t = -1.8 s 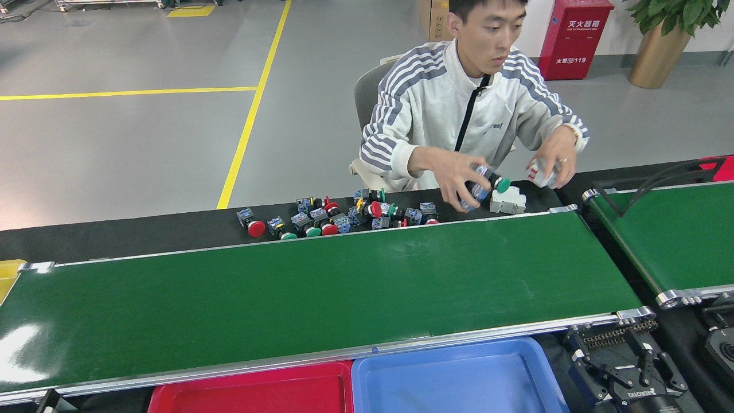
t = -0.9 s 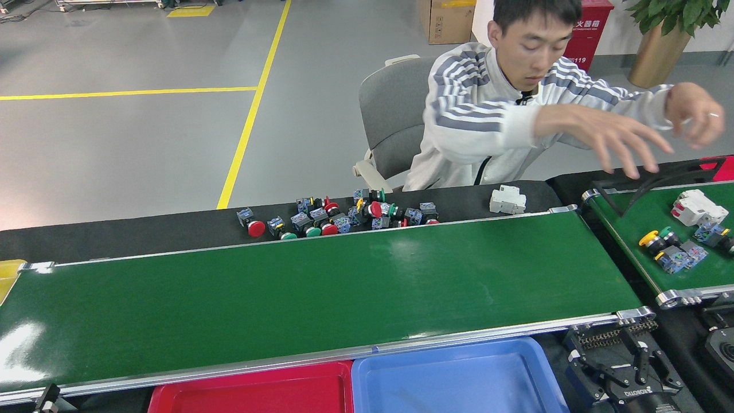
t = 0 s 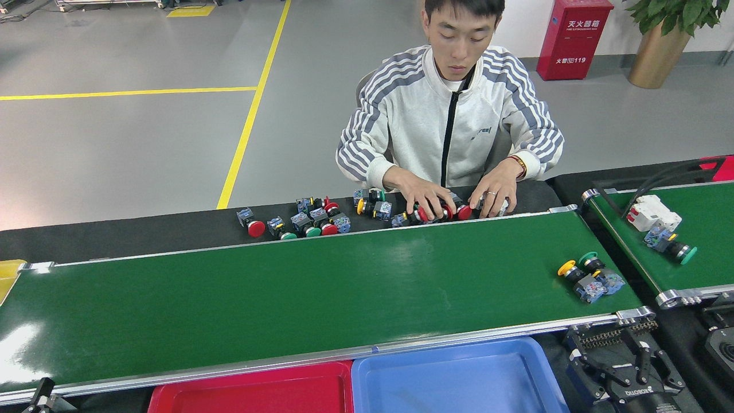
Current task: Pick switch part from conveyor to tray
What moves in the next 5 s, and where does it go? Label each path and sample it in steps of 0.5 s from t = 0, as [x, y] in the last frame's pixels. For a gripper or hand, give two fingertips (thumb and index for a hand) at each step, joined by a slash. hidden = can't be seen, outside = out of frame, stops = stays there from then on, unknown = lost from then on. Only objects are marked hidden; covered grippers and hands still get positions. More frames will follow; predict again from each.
yellow push-button switch: [580, 281] [558, 284] [536, 285] [516, 283] [493, 276] [389, 331] [326, 366] hidden hidden hidden hidden
green push-button switch: [601, 273] [579, 277] [556, 279] [538, 278] [513, 272] [403, 313] [311, 368] [278, 404] stops
green push-button switch: [670, 244] [625, 266] [583, 275] [553, 269] [528, 264] [504, 267] [481, 271] [459, 273] [435, 275] [412, 278] [390, 281]
white circuit breaker: [653, 216] [644, 224] [630, 230] [605, 242] [577, 249] [557, 251] [537, 253] [515, 256] [492, 258] [470, 260] [450, 262]
white circuit breaker: [494, 205] [497, 204] [569, 164] [682, 141] [730, 212] [721, 232] [704, 236] [678, 239] [644, 242] [611, 251] [592, 258]
red push-button switch: [427, 209] [423, 209] [512, 215] [550, 219] [530, 221] [509, 223] [489, 225] [469, 226] [447, 229] [427, 231] [408, 234]
green push-button switch: [438, 208] [431, 205] [504, 213] [534, 221] [513, 217] [565, 241] [593, 258] [572, 261] [548, 263] [526, 266] [505, 270]
red push-button switch: [460, 208] [469, 200] [544, 156] [661, 143] [715, 225] [698, 246] [673, 249] [643, 258] [613, 274] [590, 283] [570, 287]
green push-button switch: [369, 196] [369, 196] [369, 196] [369, 196] [369, 196] [369, 196] [369, 196] [367, 195] [363, 195] [426, 202] [536, 225]
yellow push-button switch: [374, 209] [374, 209] [374, 209] [374, 209] [374, 209] [374, 209] [374, 209] [372, 206] [378, 196] [481, 169] [669, 194]
red push-button switch: [405, 220] [405, 220] [405, 220] [405, 220] [405, 220] [405, 220] [405, 220] [394, 219] [390, 214] [507, 180] [710, 188]
hand on the left: [442, 197]/[455, 213] [430, 196]/[446, 209] [509, 200]/[529, 212] [529, 199]/[549, 208] [501, 205]/[516, 209] [505, 175]/[528, 178] [449, 169]/[464, 178] [371, 187]/[365, 202] [373, 186]/[368, 200] [429, 192]/[436, 208] [517, 180]/[529, 193]
hand on the right: [471, 203]/[482, 216] [476, 201]/[485, 211] [543, 150]/[557, 167] [655, 132]/[682, 141] [712, 212]/[731, 207] [697, 197]/[725, 195] [566, 179]/[593, 186] [395, 184]/[401, 202] [380, 184]/[381, 205] [477, 167]/[495, 175] [654, 188]/[685, 189]
robot's right gripper: [624, 333]/[574, 338] [619, 315]/[570, 320] [592, 293]/[545, 299] [567, 290]/[522, 297] [517, 287]/[512, 288] [440, 292]/[435, 297] [333, 343]/[309, 398] [527, 320]/[482, 330] [538, 308]/[490, 316] [458, 284]/[417, 304] [412, 277]/[378, 293]

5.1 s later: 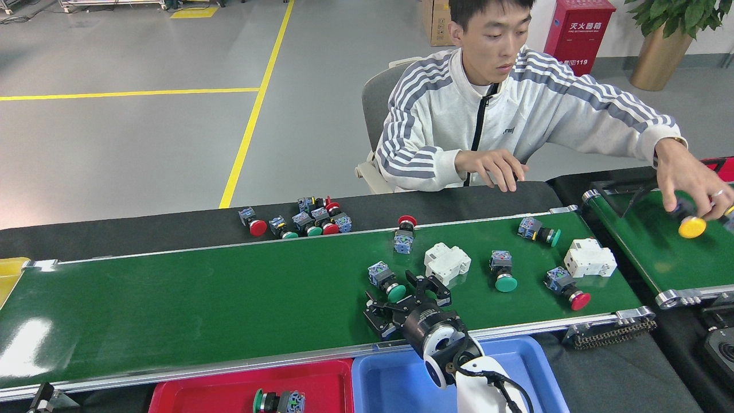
green push-button switch: [387, 281] [346, 297] [291, 397] hidden hidden hidden hidden hidden hidden hidden hidden
white circuit breaker: [447, 263] [423, 266] [400, 268] [370, 272] [343, 274] [323, 277] [301, 271] [282, 282] [258, 290] [329, 319] [412, 386]
white circuit breaker: [589, 259] [566, 262] [544, 263] [515, 263] [488, 264] [469, 266] [450, 270] [430, 272] [408, 277] [384, 280] [362, 283]
red push-button switch: [405, 234] [382, 237] [360, 239] [331, 242] [305, 245] [287, 248] [268, 250] [248, 252] [227, 254] [202, 257] [181, 260]
green push-button switch: [502, 271] [478, 273] [456, 275] [427, 277] [399, 279] [378, 282] [358, 285] [337, 287] [313, 291] [289, 295] [265, 299]
red push-button switch: [567, 288] [543, 290] [519, 292] [489, 293] [461, 295] [440, 297] [423, 299] [371, 342] hidden hidden hidden
green push-button switch: [539, 232] [517, 233] [496, 235] [468, 236] [443, 237] [424, 240] [406, 243] [387, 245] [366, 248] [345, 251] [324, 254]
yellow push-button switch: [686, 220] [649, 234] [586, 252] [552, 252] [525, 252] [507, 256] [489, 259] [469, 262] [449, 265] [426, 269] [405, 272]
red push-button switch: [727, 216] [694, 233] [663, 240] [611, 253] [566, 260] [549, 264] [531, 268] [512, 270] [490, 274] [468, 278] [447, 282]
green push-button switch: [307, 225] [306, 225] [322, 222] [408, 190] [529, 215] [518, 227] [502, 230] [484, 232] [465, 236] [444, 238] [424, 240]
red push-button switch: [326, 221] [324, 221] [342, 219] [418, 186] [549, 200] [666, 205] [647, 226] [608, 244] [570, 255] [544, 260] [525, 263]
red push-button switch: [338, 217] [337, 217] [355, 214] [426, 186] [556, 197] [681, 204] [689, 215] [670, 219] [646, 224] [613, 228] [562, 237]
red push-button switch: [315, 204] [314, 204] [313, 206] [307, 203] [304, 202] [305, 203] [348, 196] [408, 206] [507, 180] [549, 228] [530, 232]
red push-button switch: [252, 223] [251, 223] [249, 223] [241, 225] [237, 226] [238, 226] [241, 225] [242, 224] [248, 218] [353, 209] [621, 228]
green push-button switch: [283, 229] [282, 230] [297, 230] [285, 232] [280, 233] [281, 233] [285, 231] [286, 231] [278, 223] [377, 201] [640, 202]
hand on the left: [513, 169]/[524, 179] [389, 189]/[368, 198] [334, 204]/[326, 215] [324, 201]/[313, 212] [320, 202]/[307, 213] [321, 203]/[307, 214] [367, 195]/[345, 204] [319, 224]/[284, 231] [291, 226]/[265, 226] [389, 200]/[370, 208] [641, 201]/[637, 233]
hand on the right: [671, 209]/[700, 215] [552, 158]/[559, 171] [350, 191]/[356, 203] [395, 177]/[408, 189] [515, 189]/[528, 210] [631, 207]/[665, 227] [571, 144]/[585, 157] [446, 178]/[450, 192] [496, 170]/[511, 181] [520, 202]/[537, 205] [500, 189]/[500, 201]
robot's left gripper: outside/[47, 386] outside/[48, 386] outside/[49, 386] [147, 319]/[191, 333] [272, 295]/[311, 315] [292, 288]/[330, 306] [293, 280]/[297, 281] [282, 297]/[284, 298] [243, 301]/[245, 302] [341, 322]/[344, 325] [391, 353]/[431, 397]
robot's right gripper: [398, 278]/[378, 288] [370, 283]/[369, 284] [309, 364]/outside [435, 320]/[391, 343] [524, 318]/[475, 324] [481, 297]/[435, 309] [425, 291]/[417, 294] [373, 323]/[367, 329] [319, 378]/outside [594, 298]/[550, 305] [605, 305]/[555, 307]

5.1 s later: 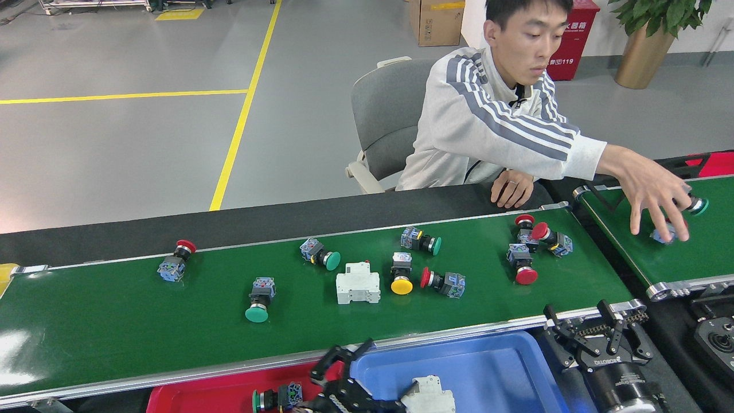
green push-button switch: [278, 398] [284, 395] [286, 394] [285, 393] [287, 391] [285, 391] [284, 391] [288, 390] [292, 392] stops
white circuit breaker: [358, 283] [341, 287] [320, 288] [295, 290] [275, 291] [247, 295] [219, 298] [199, 298] [174, 301] [153, 303] [128, 304]
red push-button switch: [177, 260] [163, 259] [143, 259] [122, 261] [105, 261] [78, 265] [52, 267] [35, 266] [9, 280] [0, 287] [0, 287]
green push-button switch: [260, 299] [243, 299] [221, 301] [197, 302] [177, 302] [147, 307] [123, 309] [160, 339] [223, 379] [244, 392] [224, 392]
green push-button switch: [320, 255] [306, 255] [286, 257] [264, 259] [246, 259] [220, 263] [195, 265] [176, 266] [153, 269] [134, 270] [111, 271]
yellow push-button switch: [401, 273] [386, 276] [364, 278] [339, 280] [318, 285] [291, 289] [264, 292] [244, 293] [220, 295] [199, 297] [175, 298]
red push-button switch: [443, 282] [426, 287] [406, 288] [371, 293] [299, 373] [292, 407] [297, 411] stops
green push-button switch: [421, 241] [408, 244] [390, 245] [368, 247] [350, 249] [325, 251] [300, 254] [283, 256] [261, 257] [241, 259] [220, 261]
red push-button switch: [522, 264] [509, 269] [489, 272] [467, 274] [448, 277] [422, 279] [397, 282] [377, 284] [355, 286] [335, 288] [310, 290]
red push-button switch: [553, 239] [541, 244] [523, 248] [500, 250] [483, 252] [459, 254] [434, 256] [417, 259] [395, 262] [376, 264] [353, 266]
red push-button switch: [526, 233] [515, 237] [497, 240] [477, 242] [460, 244] [436, 246] [412, 248] [395, 251] [374, 253] [355, 254] [333, 257]
red push-button switch: [671, 232] [682, 236] [659, 241] [609, 254] [571, 274] [542, 280] [517, 282] [504, 284] [489, 276] [376, 323] [302, 406]
green push-button switch: [689, 202] [676, 211] [655, 214] [640, 221] [624, 234] [597, 251] [573, 259] [557, 263] [537, 265] [518, 268] [496, 270]
hand on the left: [688, 201]/[687, 237] [634, 147]/[659, 160] [474, 179]/[483, 191] [450, 173]/[458, 182] [418, 166]/[424, 174] [384, 164]/[388, 174] [371, 164]/[375, 174] [373, 178]/[374, 190] [321, 186]/[317, 198] [285, 189]/[279, 201] [222, 196]/[212, 206]
hand on the right: [497, 187]/[493, 201] [506, 182]/[503, 194] [526, 180]/[532, 196] [519, 181]/[530, 193] [522, 182]/[535, 194] [507, 179]/[529, 188] [421, 184]/[424, 191] [384, 182]/[379, 193] [329, 188]/[322, 197] [289, 190]/[284, 198] [251, 195]/[244, 203]
robot's left gripper: [376, 346]/[416, 386] [79, 365]/[134, 367] [58, 348]/[112, 349] [70, 291]/[117, 290] [87, 296]/[133, 301] [116, 320]/[159, 328] [113, 306]/[140, 307] [153, 316]/[158, 318] [205, 368]/[243, 399] [102, 368]/[154, 372] [73, 333]/[126, 332]
robot's right gripper: [601, 305]/[551, 309] [474, 283]/[437, 309] [429, 277]/[394, 302] [366, 293]/[365, 294] [304, 354]/[280, 408] [457, 298]/[415, 318] [552, 309]/[503, 309] [525, 282]/[478, 283] [506, 273]/[499, 273] [376, 293]/[372, 296] [321, 349]/[286, 397]

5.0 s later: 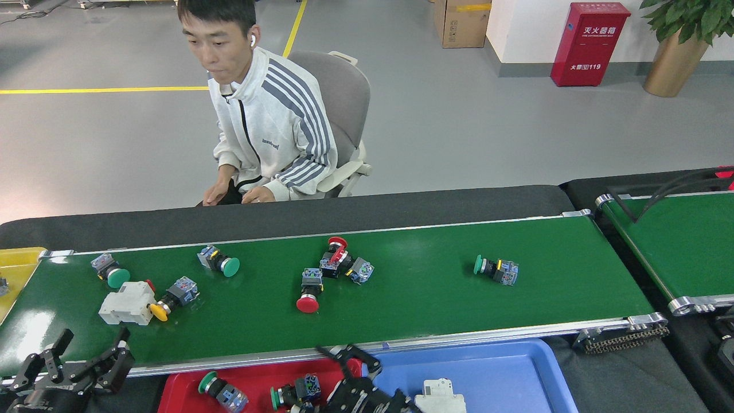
white circuit breaker: [439, 400] [435, 399] [431, 399] [437, 398] [443, 399] [447, 400] [447, 401] [446, 402] [447, 401] [460, 400] [461, 400]
white circuit breaker: [127, 304] [97, 305] [73, 300] [80, 268] [117, 234] [171, 261] [188, 265] [265, 278] [380, 349] [402, 408] [403, 408]
red push-button switch: [0, 287] hidden hidden hidden hidden [9, 265] [6, 265] [3, 266] hidden hidden hidden
green push-button switch: [110, 271] [78, 278] [44, 283] [28, 277] [6, 282] [17, 294] [15, 295] [11, 296] [0, 294] hidden hidden
yellow push-button switch: [174, 298] [142, 304] [126, 298] [129, 285] [135, 275] [119, 271] [95, 274] [68, 277] [35, 285] [10, 291] [3, 298]
green push-button switch: [219, 262] [188, 267] [158, 272] [151, 265] [147, 254] [132, 253] [111, 253] [86, 256] [56, 262] [29, 266] [13, 269]
red push-button switch: [310, 290] [278, 295] [249, 298] [235, 297] [219, 294] [203, 293] [177, 294] [149, 298] [119, 306] [91, 309] [67, 310]
red push-button switch: [352, 266] [323, 268] [295, 273] [281, 272] [265, 270] [250, 269] [223, 272] [195, 276] [168, 281] [141, 284] [117, 285]
red push-button switch: [333, 257] [303, 259] [275, 264] [263, 262] [249, 261] [234, 260] [209, 262] [185, 264] [155, 270] [128, 273] [106, 274]
green push-button switch: [495, 270] [466, 270] [439, 271] [425, 273] [405, 276] [370, 290] [331, 350] [354, 412] stops
hand on the left: [220, 196]/[210, 206] [162, 210]/[153, 215] outside outside outside outside outside outside [62, 187]/[44, 193] [38, 225]/[5, 232] [32, 254]/[2, 250]
robot's left gripper: [72, 332]/[125, 331] [59, 324]/[111, 318] [44, 313]/[95, 304] [72, 291]/[79, 289] [117, 245]/[122, 245] [165, 276]/[169, 278] [166, 275]/[171, 276] [253, 284]/[259, 287] [362, 357]/[397, 404] [293, 330]/[336, 360] [50, 361]/[110, 358]
robot's right gripper: [324, 345]/[289, 393] [544, 317]/[498, 323] [547, 343]/[499, 351] [489, 259]/[448, 275] [418, 270]/[386, 293] [375, 278]/[374, 278] [330, 329]/[309, 379] [464, 267]/[429, 288] [643, 292]/[592, 287] [652, 286]/[600, 284] [599, 309]/[549, 319]

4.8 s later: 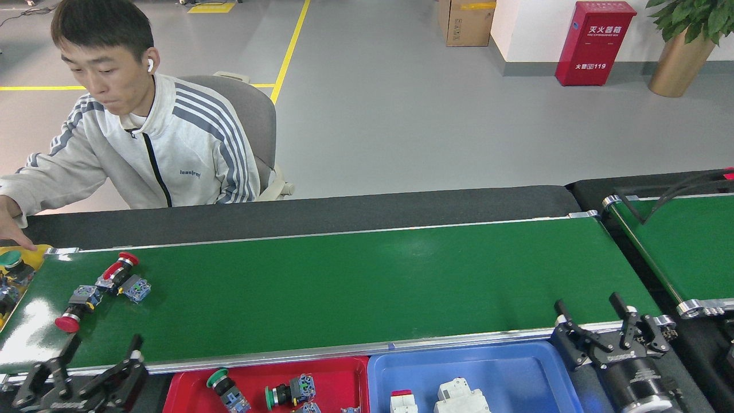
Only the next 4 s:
green push-button switch: hidden hidden hidden hidden hidden hidden [89, 216] [81, 220] [106, 223]
yellow push-button switch: [3, 298] hidden hidden hidden hidden hidden [92, 235] [93, 234] [126, 231]
green push-button switch: [16, 266] [9, 273] [3, 277] hidden hidden hidden [71, 241] [71, 240] [108, 240]
red push-button switch: [78, 309] [49, 311] [20, 313] [13, 310] [72, 307] [170, 362] [247, 401] [267, 405] [269, 405]
red push-button switch: [127, 285] [100, 287] [73, 290] [55, 290] [86, 282] [81, 280] [57, 283] [34, 283] [11, 290]
red push-button switch: [116, 273] [89, 276] [63, 280] [40, 274] [25, 272] [10, 280] [4, 285] stops
hand on the left: [34, 248]/[2, 243] [28, 264]/[1, 260] [22, 275]/[0, 271] [17, 278]/[0, 275] [10, 269]/[0, 265] [9, 230]/[0, 230] [45, 206]/[29, 218] [41, 250]/[18, 253] [28, 278]/[1, 270]
hand on the right: outside outside outside outside outside outside [83, 202]/[64, 200] [78, 212]/[61, 221] [108, 217]/[93, 233]
robot's left gripper: [85, 336]/[142, 338] [10, 345]/[69, 338] outside/[48, 306] [11, 304]/[36, 298] [66, 295]/[76, 294] [169, 365]/[189, 388] [172, 368]/[209, 399] [11, 377]/[71, 373] [8, 382]/[66, 378]
robot's right gripper: [616, 296]/[565, 302] [592, 317]/[543, 329] [589, 321]/[540, 333] [576, 323]/[528, 337] [577, 324]/[530, 337] [581, 323]/[533, 335] [582, 323]/[534, 335] [587, 321]/[538, 331] [600, 323]/[550, 329]

